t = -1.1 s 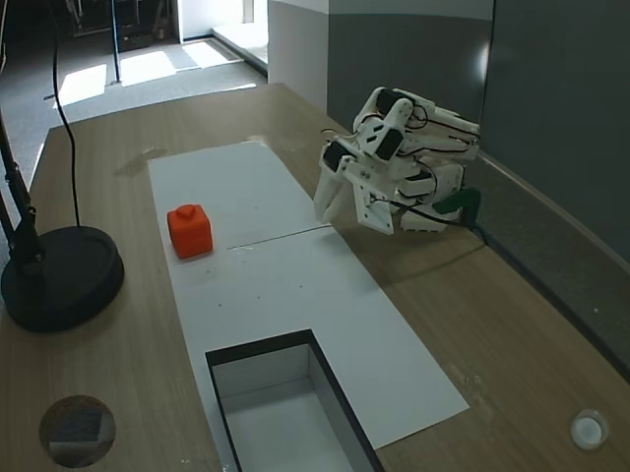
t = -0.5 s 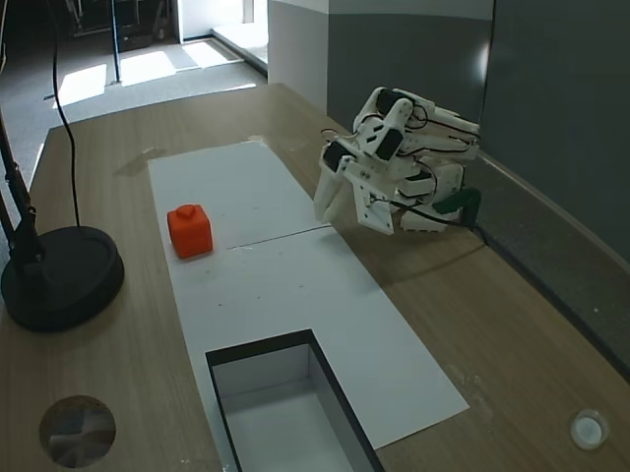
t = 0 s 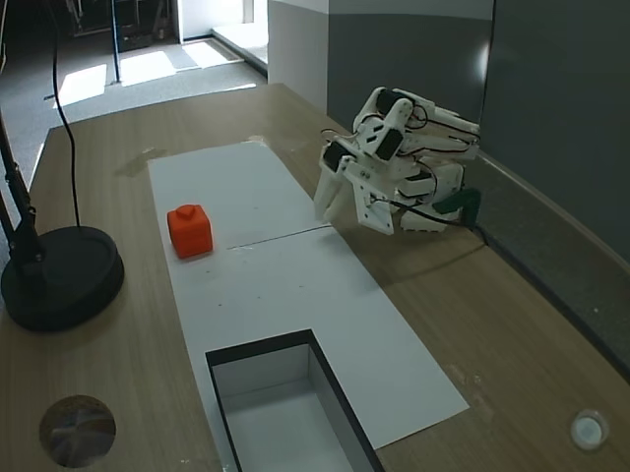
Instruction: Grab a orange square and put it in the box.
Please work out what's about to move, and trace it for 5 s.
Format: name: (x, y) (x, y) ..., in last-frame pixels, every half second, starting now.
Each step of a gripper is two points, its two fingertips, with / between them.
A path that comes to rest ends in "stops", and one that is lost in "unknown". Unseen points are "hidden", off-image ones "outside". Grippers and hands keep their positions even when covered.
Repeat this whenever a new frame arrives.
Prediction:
orange block: (190, 232) (190, 232) (190, 232) (189, 232) (176, 217) (198, 237) (245, 285) (293, 333) (292, 365) (280, 392) (277, 395)
white robot gripper: (319, 217)/(325, 221) (249, 145)/(277, 173) (195, 154)/(234, 177) (161, 226)/(202, 230) (153, 222)/(192, 220) (181, 244)/(214, 236) (232, 295)/(259, 280) (283, 347)/(304, 324) (284, 357)/(304, 337) (273, 356)/(293, 342) (242, 46)/(246, 49)

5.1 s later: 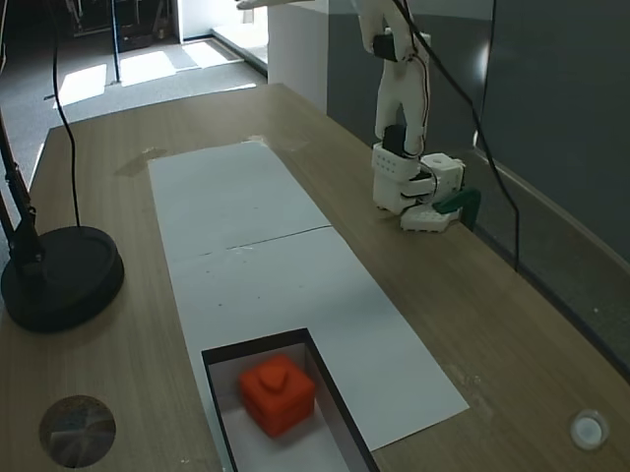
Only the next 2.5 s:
white robot gripper: (237, 1)/(239, 7) (350, 19)/(351, 27) (336, 50)/(338, 58) (315, 99)/(318, 107) (286, 180)/(290, 186) (301, 207)/(307, 211)

